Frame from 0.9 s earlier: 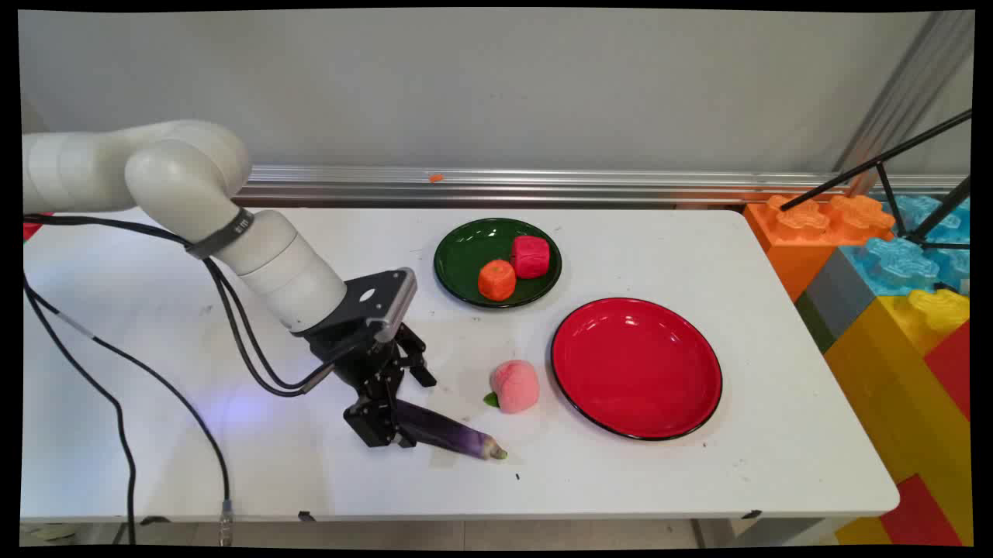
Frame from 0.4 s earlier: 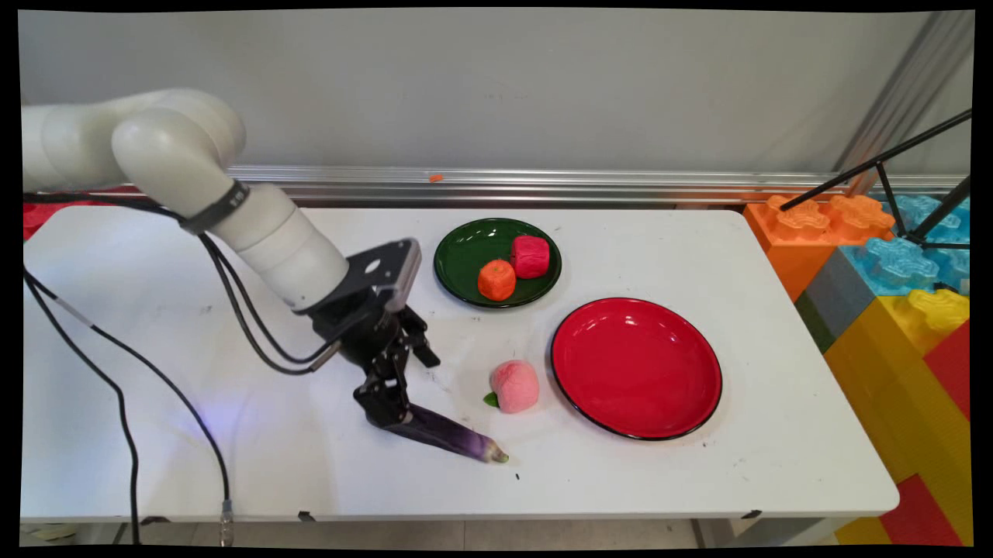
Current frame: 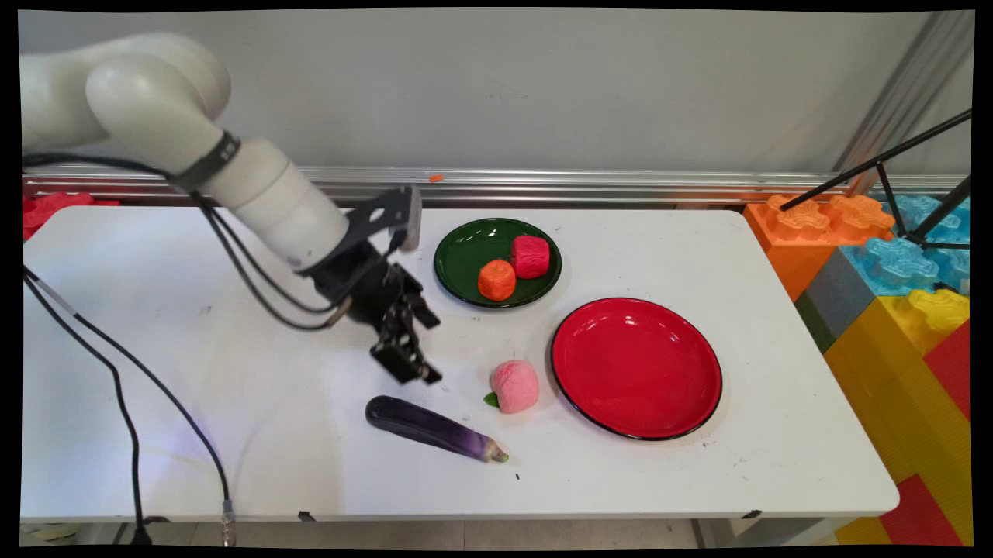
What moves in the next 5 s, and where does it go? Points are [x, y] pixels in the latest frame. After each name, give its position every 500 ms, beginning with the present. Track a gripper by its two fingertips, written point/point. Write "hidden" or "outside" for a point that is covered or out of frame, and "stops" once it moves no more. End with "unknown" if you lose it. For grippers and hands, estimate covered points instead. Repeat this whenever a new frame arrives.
black robot gripper: [434, 378]/[434, 324] [444, 322]/[436, 274] [445, 290]/[436, 251] [453, 282]/[446, 250] [472, 279]/[465, 251] [491, 279]/[482, 254] [503, 279]/[493, 256] [506, 282]/[496, 259] stops

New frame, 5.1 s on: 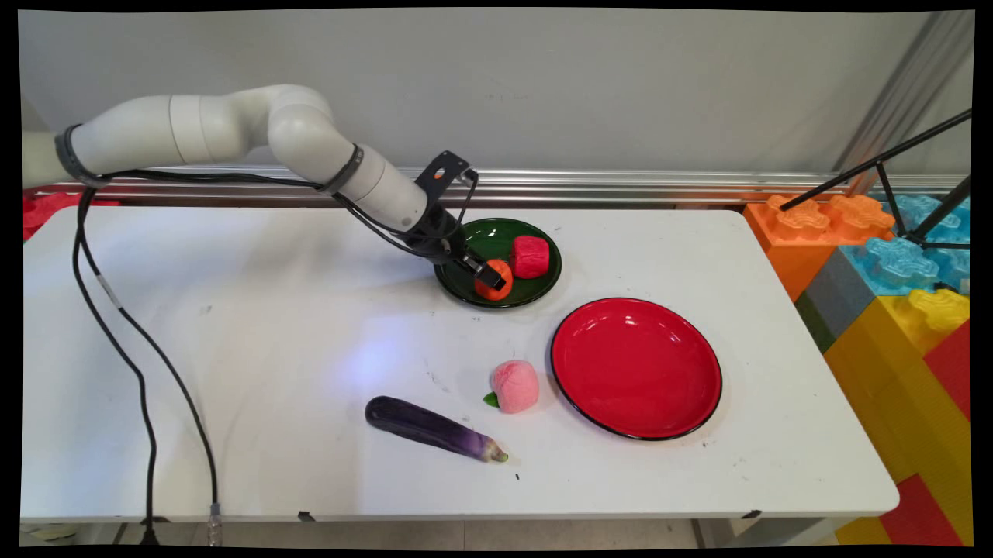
orange toy fruit: [493, 279] [490, 273] [489, 250] [487, 243] [477, 261] [463, 285] [446, 306] [441, 329] [442, 340] [441, 345] [442, 350]
black robot gripper: [500, 285]/[495, 267] [496, 279]/[492, 260] [495, 256]/[490, 237] [492, 249]/[488, 230] [479, 269]/[479, 247] [461, 295]/[466, 272] [443, 317]/[451, 292] [438, 340]/[446, 315] [439, 351]/[447, 326] [437, 356]/[446, 331] [439, 360]/[447, 334]

